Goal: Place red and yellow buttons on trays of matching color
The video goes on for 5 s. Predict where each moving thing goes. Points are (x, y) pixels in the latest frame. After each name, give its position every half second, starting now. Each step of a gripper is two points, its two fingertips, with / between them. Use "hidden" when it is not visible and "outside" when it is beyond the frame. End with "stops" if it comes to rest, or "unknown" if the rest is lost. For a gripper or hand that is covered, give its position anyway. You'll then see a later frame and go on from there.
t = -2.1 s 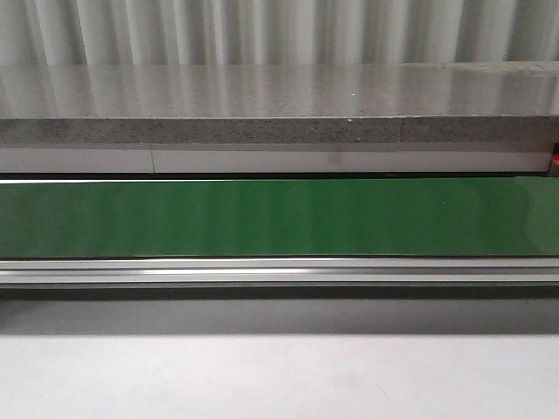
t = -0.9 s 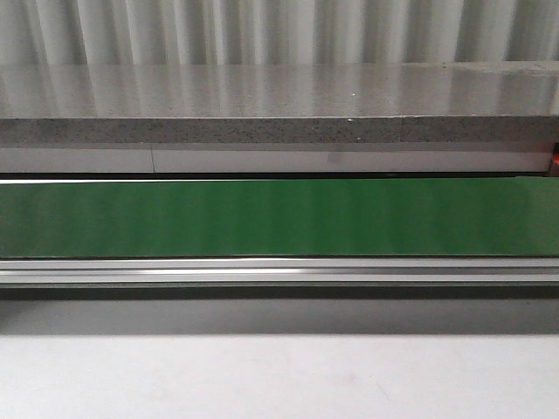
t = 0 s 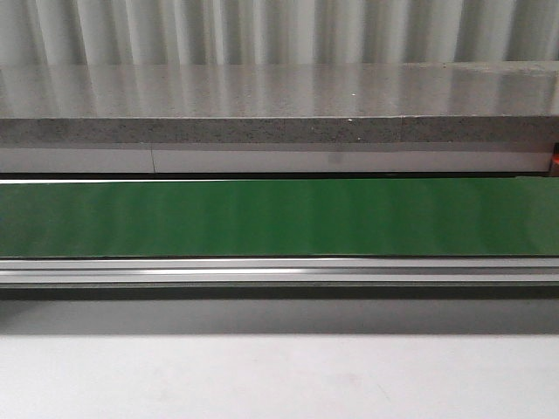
yellow mushroom push button: hidden hidden hidden hidden hidden hidden hidden hidden (3, 190) (23, 183) (63, 182)

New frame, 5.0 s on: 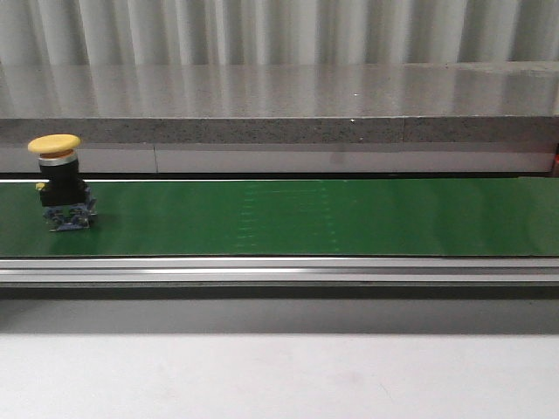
yellow mushroom push button: (63, 182) (97, 182) (133, 182) (169, 182) (207, 182) (243, 182) (278, 181) (315, 180) (350, 179) (382, 178) (412, 162)
red mushroom push button: hidden hidden hidden hidden hidden hidden (3, 205) (21, 191) (51, 188) (90, 188) (130, 188)
black robot gripper: outside outside outside outside outside outside outside outside (427, 112)/(498, 102) (403, 142)/(456, 133) (387, 152)/(427, 144)

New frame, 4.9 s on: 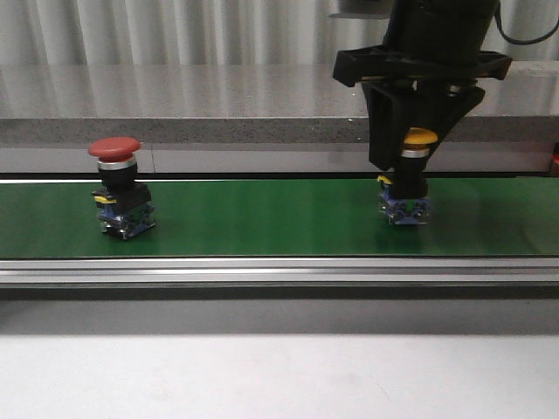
yellow mushroom push button: (408, 176) (527, 115) hidden hidden hidden hidden hidden hidden hidden hidden hidden
red mushroom push button: (121, 188) (162, 188) (198, 188) (235, 187) (273, 187) (311, 187) (353, 186) (394, 186) (434, 186) (474, 185) (514, 185)
black robot gripper: (383, 167)/(423, 158) (520, 86)/(533, 78) outside outside outside outside outside outside outside outside (533, 128)/(557, 119)

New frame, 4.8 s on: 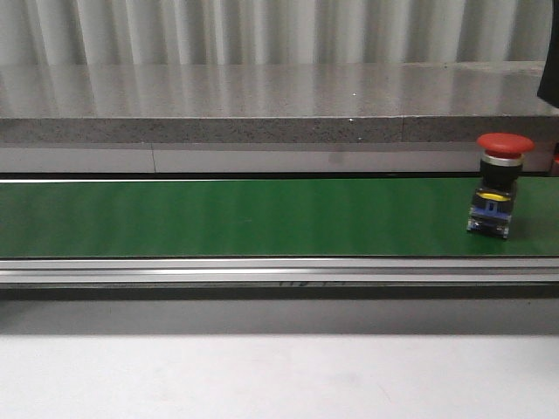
red mushroom push button: (498, 185) (537, 184) (549, 176) hidden hidden hidden hidden hidden hidden hidden hidden
black robot gripper: (552, 104)/(557, 94) (506, 165)/(557, 156) (525, 161)/(557, 153) outside outside outside outside outside outside outside outside

